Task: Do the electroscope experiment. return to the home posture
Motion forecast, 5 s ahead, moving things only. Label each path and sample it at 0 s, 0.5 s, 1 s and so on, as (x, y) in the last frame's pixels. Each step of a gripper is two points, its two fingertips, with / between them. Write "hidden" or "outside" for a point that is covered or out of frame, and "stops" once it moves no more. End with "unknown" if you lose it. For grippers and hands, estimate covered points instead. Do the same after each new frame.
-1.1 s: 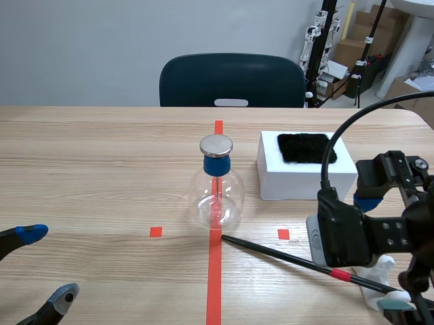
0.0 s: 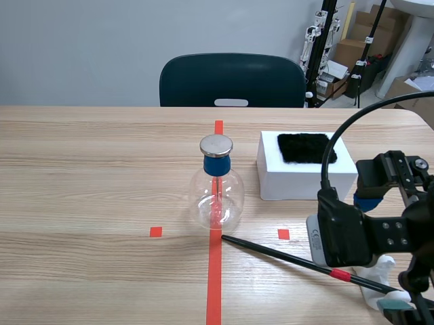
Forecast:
left gripper: outside (0, 139)/(8, 190) (15, 157)/(49, 212) (39, 181)/(105, 243) (53, 185)/(117, 255) (61, 172)/(127, 246) (63, 167)/(129, 242) stops
right gripper: (357, 207)/(380, 304) (331, 215)/(350, 319) (334, 202)/(318, 304) (354, 176)/(291, 266) (362, 157)/(292, 220) (374, 161)/(301, 215) (376, 172)/(305, 225) stops

